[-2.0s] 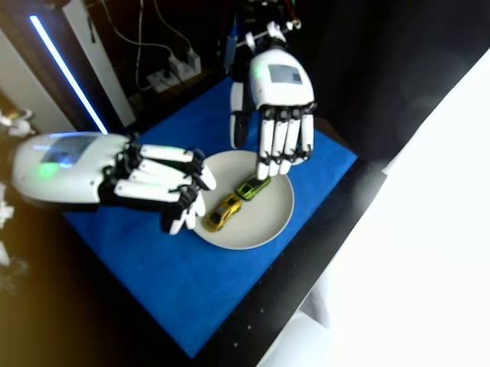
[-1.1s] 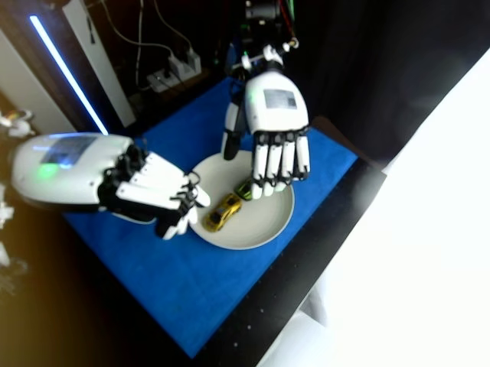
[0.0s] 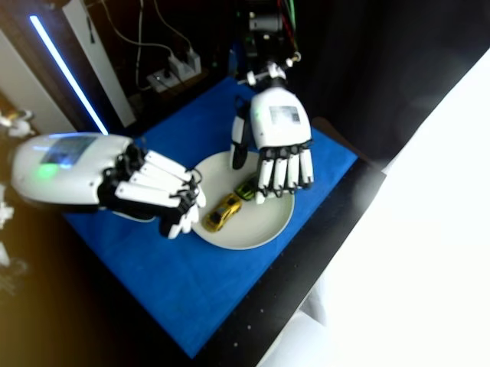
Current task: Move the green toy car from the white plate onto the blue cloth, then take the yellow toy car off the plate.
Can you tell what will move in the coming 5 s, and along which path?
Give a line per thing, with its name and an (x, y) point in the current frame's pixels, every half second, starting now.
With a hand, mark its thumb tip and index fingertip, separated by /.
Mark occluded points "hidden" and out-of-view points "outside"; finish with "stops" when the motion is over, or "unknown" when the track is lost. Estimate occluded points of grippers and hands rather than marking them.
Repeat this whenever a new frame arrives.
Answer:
green toy car: (253, 186) (253, 186) (253, 186) (251, 179) (250, 165) (240, 125) (222, 108) (235, 128) stops
left robot hand: (155, 217)/(202, 205) (155, 217)/(201, 205) (155, 216)/(203, 203) (155, 216)/(203, 203) (155, 214)/(204, 200) (151, 219)/(201, 203) (151, 219)/(201, 206) (152, 219)/(201, 206) (155, 209)/(201, 202) (188, 204)/(232, 195) (198, 208)/(237, 200)
right robot hand: (237, 168)/(260, 202) (237, 171)/(260, 205) (237, 173)/(258, 205) (242, 170)/(257, 188) (239, 156)/(256, 171) (229, 125)/(233, 131) (207, 108)/(210, 114) (194, 98)/(216, 125) (213, 84)/(253, 107) (222, 87)/(257, 106) (221, 90)/(255, 107)

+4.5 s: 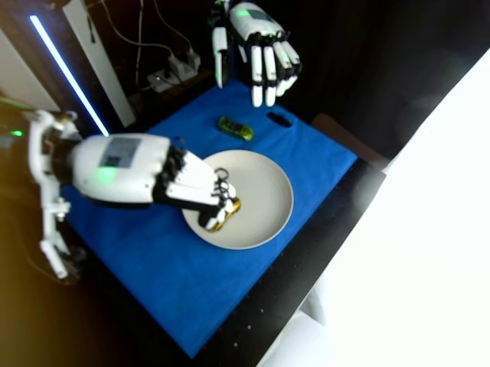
left robot hand: (188, 204)/(232, 195) (198, 208)/(237, 200) (208, 212)/(242, 206) (210, 214)/(243, 209) (211, 214)/(242, 209) (212, 213)/(237, 210) (213, 212)/(235, 211) (213, 212)/(233, 212) (213, 212)/(231, 212) (193, 203)/(224, 198) (147, 192)/(191, 176)

